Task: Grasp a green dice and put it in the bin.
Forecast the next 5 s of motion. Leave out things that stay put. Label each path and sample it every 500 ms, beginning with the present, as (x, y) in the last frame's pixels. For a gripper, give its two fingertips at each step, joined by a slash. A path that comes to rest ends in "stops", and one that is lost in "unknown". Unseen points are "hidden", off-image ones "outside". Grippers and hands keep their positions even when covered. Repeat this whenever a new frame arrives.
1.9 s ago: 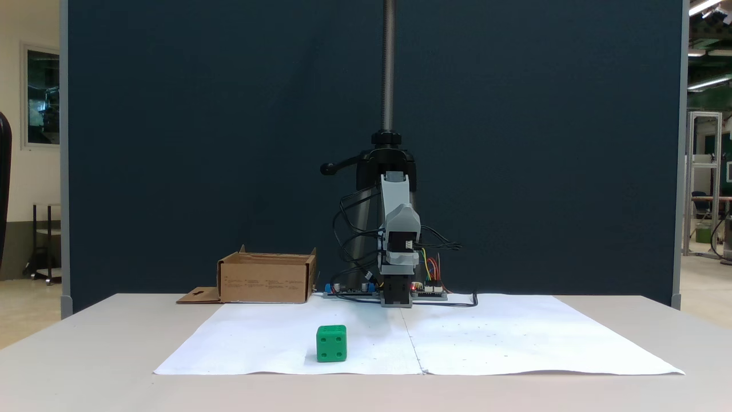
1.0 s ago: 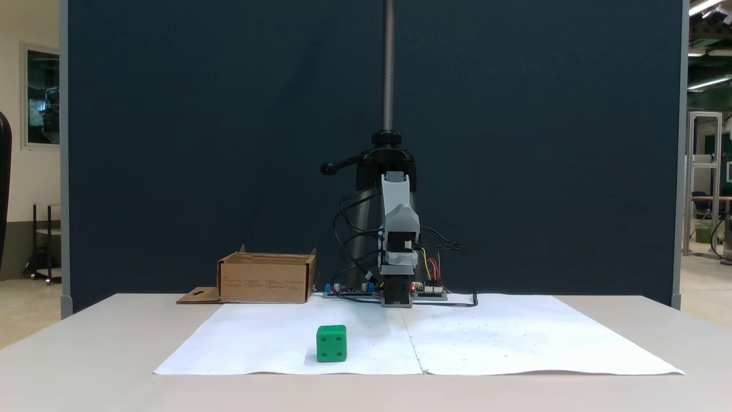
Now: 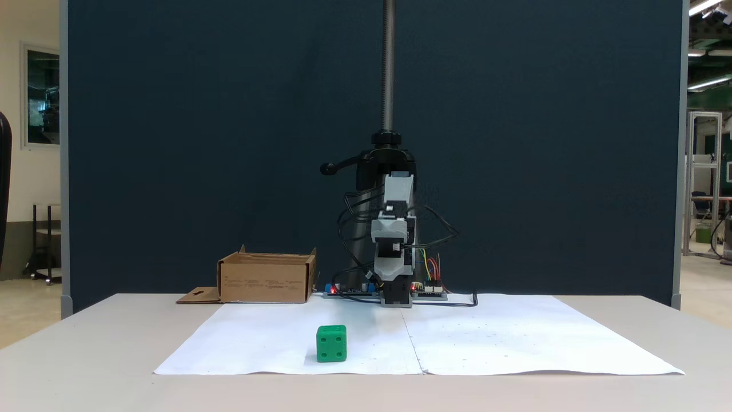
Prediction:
gripper: (390, 214)/(392, 250) (372, 202)/(376, 236) (365, 203)/(372, 232) (347, 225)/(352, 248) (333, 245)/(331, 261) (338, 273)/(333, 279) (329, 302)/(326, 303) (333, 313)/(330, 311) (329, 321)/(334, 318) (333, 331)/(338, 327) (344, 343)/(346, 337)

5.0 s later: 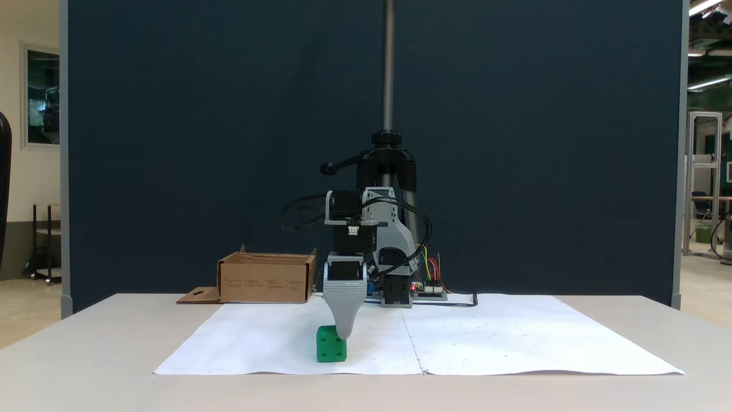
green dice: (332, 343) (332, 343) (332, 343) (331, 343) (321, 323) (297, 276) (273, 228) (250, 206) (247, 214) (251, 233) (259, 239)
gripper: (344, 343)/(346, 337) (332, 351)/(337, 344) (326, 355)/(332, 348) (328, 365)/(332, 358) (319, 363)/(323, 359) (273, 282)/(282, 285) (245, 213)/(257, 223) (217, 198)/(232, 208) (218, 211)/(232, 219) (229, 231)/(244, 236) (261, 247)/(276, 248)

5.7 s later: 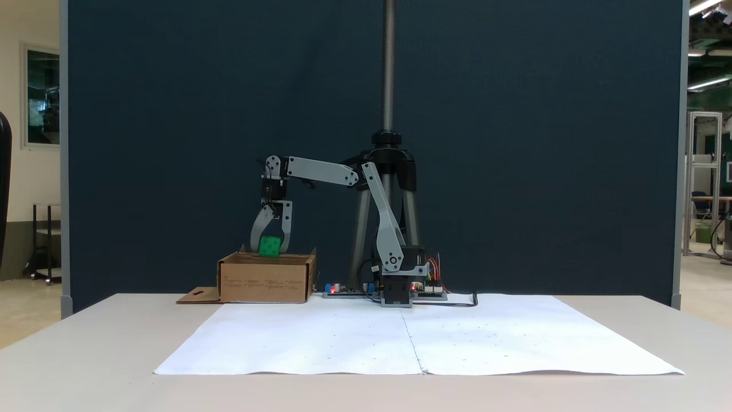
gripper: (240, 247)/(259, 251) (217, 222)/(246, 234) (241, 160)/(262, 189) (325, 151)/(333, 185) (404, 233)/(401, 259) (419, 263)/(413, 290) (409, 268)/(406, 299) (404, 232)/(402, 269) (402, 193)/(400, 231) stops

